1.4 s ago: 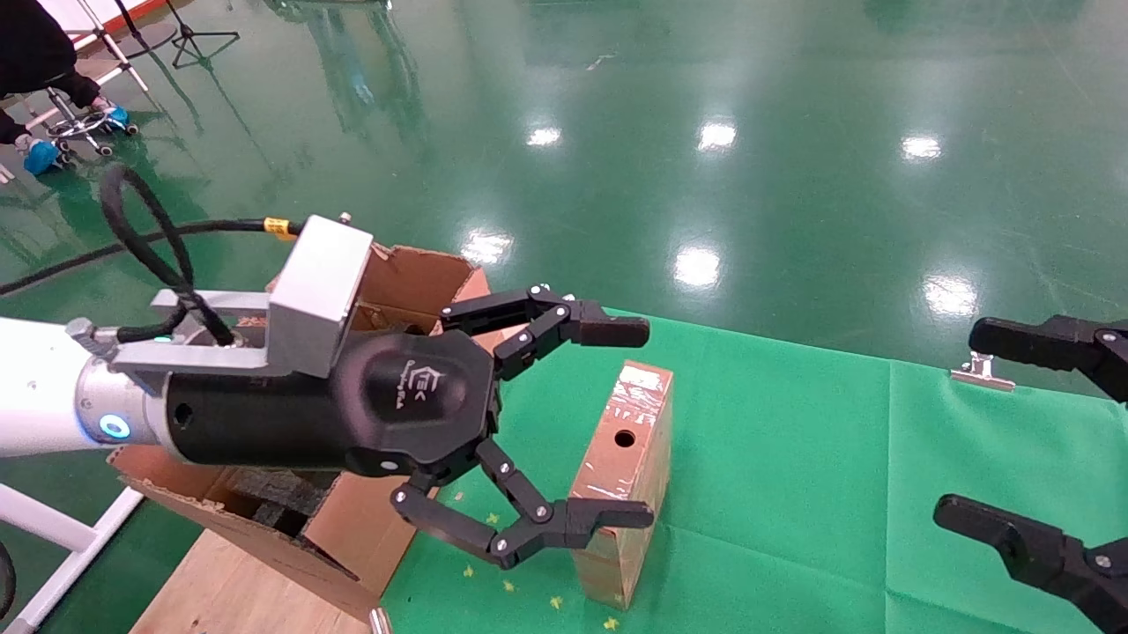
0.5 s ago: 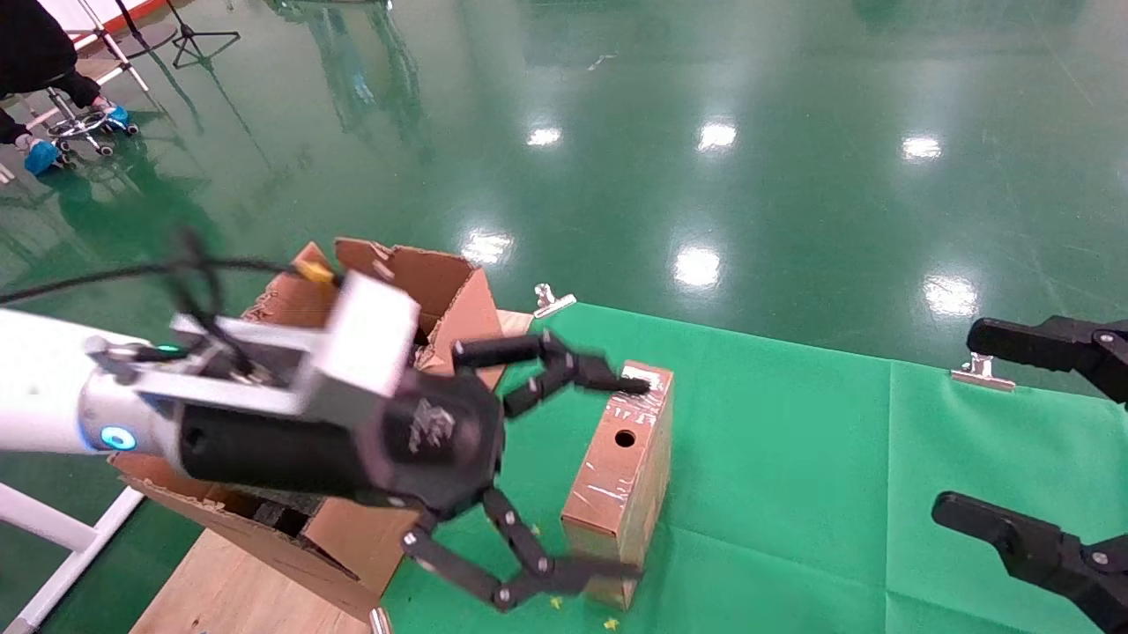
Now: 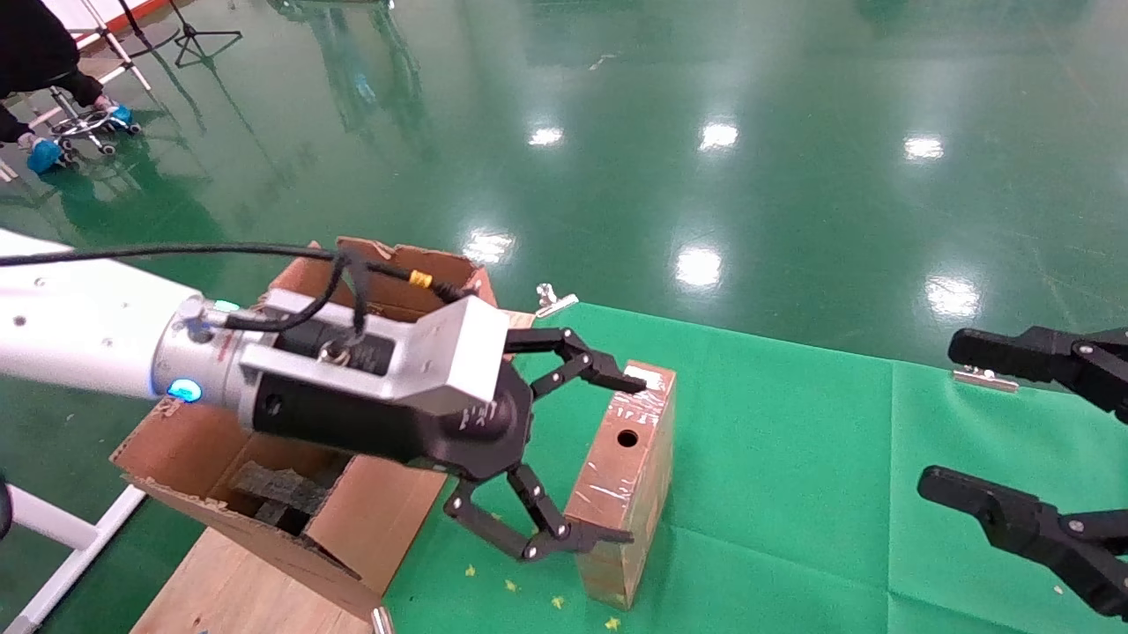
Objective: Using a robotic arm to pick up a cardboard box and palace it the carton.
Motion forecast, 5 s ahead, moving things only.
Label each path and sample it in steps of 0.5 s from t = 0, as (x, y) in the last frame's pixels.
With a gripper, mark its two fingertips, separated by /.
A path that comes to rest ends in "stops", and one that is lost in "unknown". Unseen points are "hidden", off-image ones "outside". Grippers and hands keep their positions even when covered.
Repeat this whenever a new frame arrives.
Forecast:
small taped cardboard box: (620, 483) (620, 483) (620, 483) (620, 483) (620, 483) (620, 483) (620, 483) (596, 465) (486, 375) (375, 286) (293, 280)
robot's left gripper: (597, 521)/(608, 408) (592, 458)/(583, 373) (647, 437)/(614, 369) (663, 456)/(616, 396) (668, 471)/(618, 414) (669, 484)/(622, 424) (669, 480)/(624, 423) (666, 475)/(631, 431) (629, 408)/(611, 386) (461, 212)/(447, 198) (301, 273)/(287, 263)
robot's right gripper: outside (1104, 488)/(1118, 421) (1101, 461)/(1105, 442) (1101, 455)/(1103, 447) (1101, 455)/(1103, 447) (1102, 455)/(1103, 446) (1101, 468)/(1108, 435) (1111, 506)/outside outside outside outside

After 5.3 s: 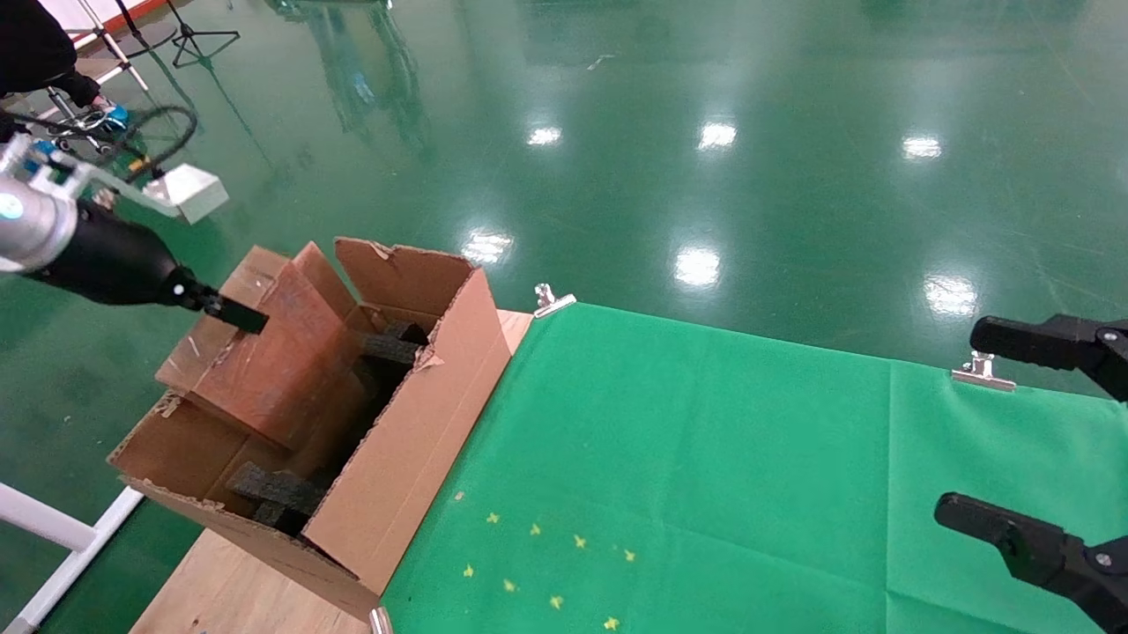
small taped cardboard box: (270, 352) (275, 359) (277, 368) (272, 381) (267, 394) (266, 405) (271, 415) (278, 412) (312, 433) (331, 451) (331, 451)
robot's left gripper: (277, 300)/(263, 292) (250, 300)/(236, 291) (276, 354)/(265, 347) (277, 368)/(267, 362) (254, 365)/(244, 358) (265, 390)/(256, 383) (271, 407)/(261, 400) (272, 409)/(258, 400) (306, 375)/(279, 356) (391, 359)/(364, 321) (432, 372)/(409, 326)

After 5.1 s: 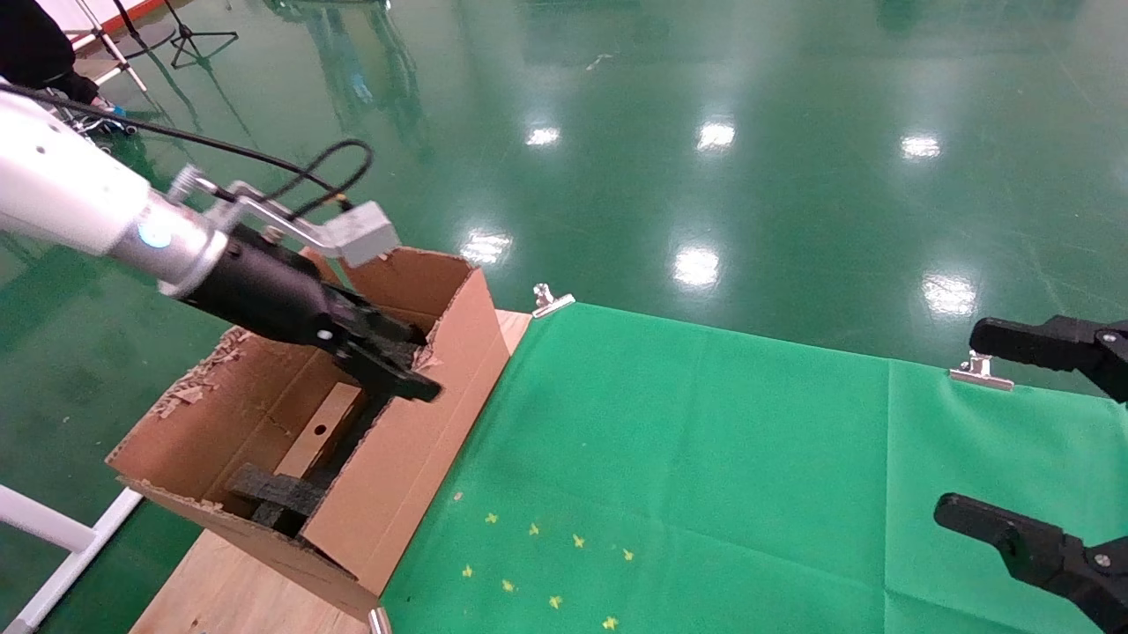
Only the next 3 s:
robot's left gripper: (452, 376)/(430, 329) (546, 401)/(530, 340) (607, 425)/(596, 343) (640, 462)/(635, 343) (642, 511)/(643, 350) stops

